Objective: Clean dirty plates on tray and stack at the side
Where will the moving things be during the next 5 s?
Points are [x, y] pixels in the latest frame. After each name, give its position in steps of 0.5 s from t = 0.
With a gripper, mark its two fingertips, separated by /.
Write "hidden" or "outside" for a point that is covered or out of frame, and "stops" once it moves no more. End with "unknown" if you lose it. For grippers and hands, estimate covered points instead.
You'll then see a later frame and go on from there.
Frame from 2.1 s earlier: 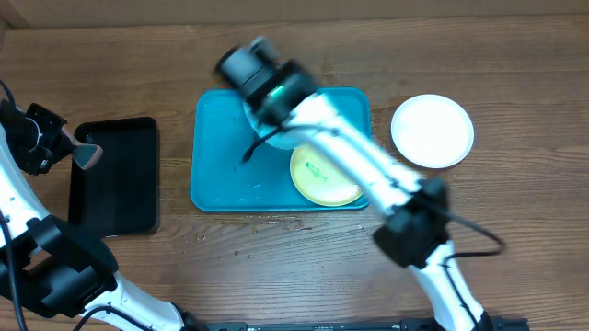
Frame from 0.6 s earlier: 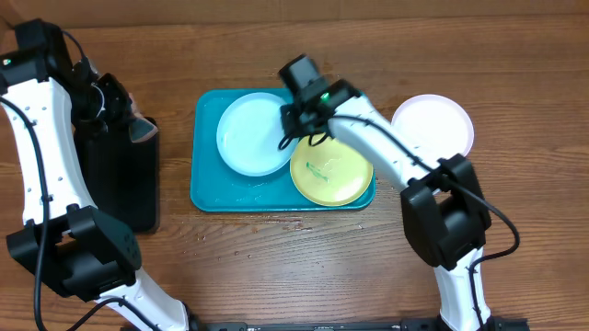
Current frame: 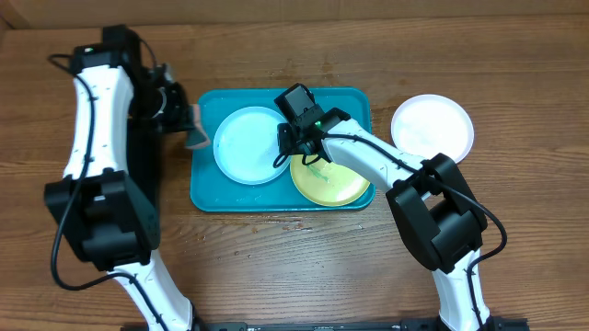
light blue plate: [252, 145] [248, 149] [243, 147] [244, 147] [245, 147] [245, 148] [241, 146] [238, 146] [242, 152] [246, 131] [252, 102]
pink and green sponge: [196, 128] [236, 133] [223, 140] [220, 124] [220, 121] [224, 142] [221, 145] [199, 125] [144, 108] [92, 132] [93, 152]
robot's left gripper: [190, 126]/[191, 126] [231, 131]/[232, 131] [215, 140]/[215, 140] [213, 124]/[214, 123] [214, 122]/[214, 122] [223, 132]/[224, 132] [215, 145]/[215, 145] [199, 125]/[199, 125] [132, 78]/[133, 78] [74, 134]/[74, 134] [87, 148]/[87, 148]
robot's right gripper: [295, 140]/[295, 140] [290, 143]/[290, 143] [288, 144]/[288, 144] [285, 143]/[285, 143] [288, 141]/[288, 141] [288, 141]/[288, 141] [287, 140]/[288, 140] [281, 141]/[281, 141] [286, 142]/[286, 142] [276, 108]/[277, 107] [279, 89]/[279, 89]

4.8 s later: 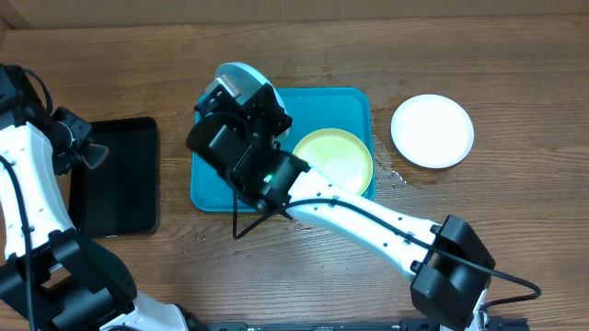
light blue plate: [250, 99] [254, 106] [308, 115] [380, 121] [439, 122] [432, 130] stops
yellow plate: [331, 167] [331, 167] [331, 167] [331, 167] [331, 167] [331, 167] [331, 167] [327, 167] [316, 167] [285, 168] [278, 168]
pink and green sponge: [90, 153] [97, 151] [100, 150] [103, 149] stops
robot's left gripper: [82, 149]/[83, 148] [92, 147]/[92, 147] [94, 146]/[94, 146] [96, 144]/[96, 143] stops
robot's right gripper: [275, 89]/[275, 89] [271, 100]/[271, 100] [329, 101]/[329, 101] [449, 110]/[449, 110] [480, 118]/[485, 120] [422, 106]/[440, 112] [338, 137]/[363, 129] [350, 155]/[367, 149] [347, 166]/[354, 165] [312, 154]/[319, 153] [316, 159]/[326, 157]

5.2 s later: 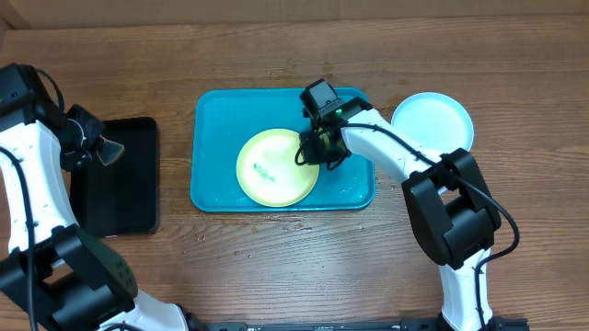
pink and green sponge: [105, 148] [126, 177] [129, 179] [128, 183] [121, 179] stops
robot's left gripper: [98, 145]/[98, 145] [121, 172]/[122, 172] [112, 187]/[132, 165] [115, 188]/[134, 169] [122, 179]/[124, 178] [111, 195]/[142, 166] [118, 188]/[134, 174] [109, 175]/[119, 167] [92, 179]/[123, 152] [99, 186]/[127, 160] [125, 182]/[126, 180]

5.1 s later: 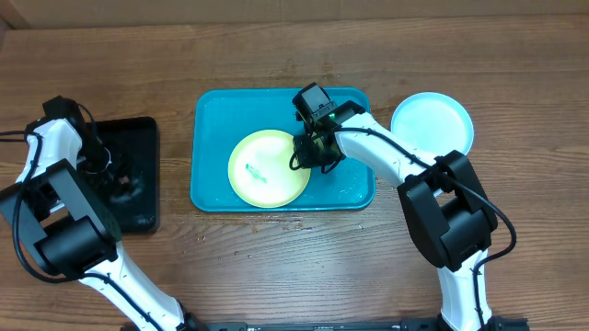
yellow plate: [269, 169] [269, 169] [269, 169] [268, 168] [266, 164] [265, 157] [266, 155] [266, 156] [263, 157] [257, 158] [254, 159]
pink and green sponge: [121, 182] [121, 184] [121, 183] [114, 152] [153, 136] [217, 136] [258, 148] [266, 158] [263, 158] [257, 161] [254, 161]
robot's left gripper: [122, 184]/[131, 175] [111, 184]/[133, 166] [118, 176]/[120, 174] [114, 149]/[114, 149] [159, 143]/[159, 143] [226, 135]/[226, 135] [267, 158]/[271, 157] [243, 153]/[262, 147] [250, 156]/[272, 150] stops
robot's right gripper: [307, 160]/[311, 159] [305, 161]/[313, 159] [308, 158]/[308, 158] [307, 158]/[308, 158] [306, 157]/[306, 157] [305, 154]/[306, 154] [303, 152]/[311, 153] [305, 141]/[323, 140] [302, 146]/[313, 145] [304, 152]/[313, 151] [299, 153]/[310, 152]

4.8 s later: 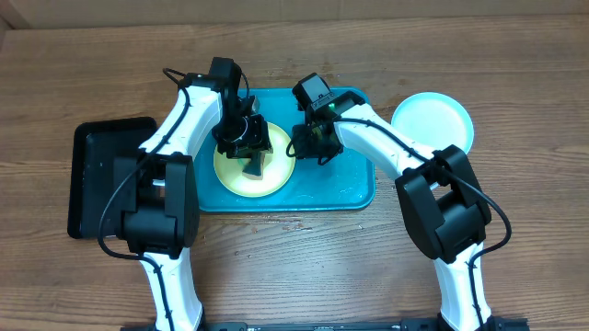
pink and green sponge: [255, 161] [253, 161] [253, 161] [256, 160] [248, 158] [243, 157] [261, 162] [243, 160] [248, 146] [256, 156] [216, 145]
robot's left gripper: [253, 155]/[271, 150] [250, 155]/[268, 150] [251, 155]/[268, 151] [242, 156]/[260, 152] [258, 161]/[261, 160] [226, 152]/[226, 152] [260, 151]/[260, 151] [241, 160]/[242, 160] [246, 139]/[246, 139] [259, 158]/[259, 158] [213, 131]/[213, 131]
robot's right gripper: [299, 153]/[314, 151] [295, 152]/[312, 150] [285, 153]/[303, 150] [296, 157]/[300, 157] stops

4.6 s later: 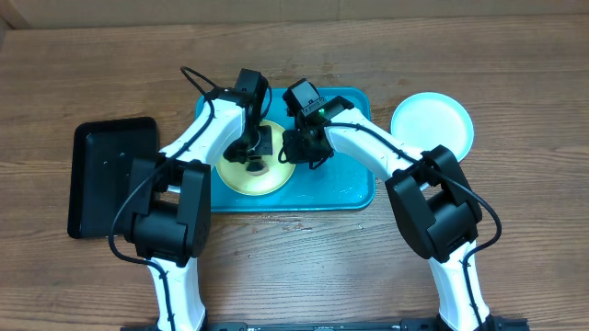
yellow plate: [255, 157] [257, 157] [259, 157] [264, 155] [268, 153] [287, 123] [286, 108] [327, 125] [429, 97] [437, 121] [432, 130]
pink and green sponge: [257, 160] [206, 142] [168, 137] [148, 153] [128, 169] [124, 172] stops
robot's left gripper: [250, 157]/[250, 157] [207, 122]/[208, 122] [126, 142]/[127, 141] [120, 166]/[120, 166] [116, 167]/[127, 159] [106, 146]/[136, 114] stops
robot's right gripper: [297, 156]/[300, 156] [298, 156]/[301, 156] [298, 156]/[302, 156] [300, 156]/[301, 155] [303, 153]/[303, 153] [322, 101]/[322, 101] [292, 92]/[292, 92] [349, 90]/[349, 90] [490, 108]/[490, 108] [479, 138]/[479, 138] [459, 136]/[503, 156]

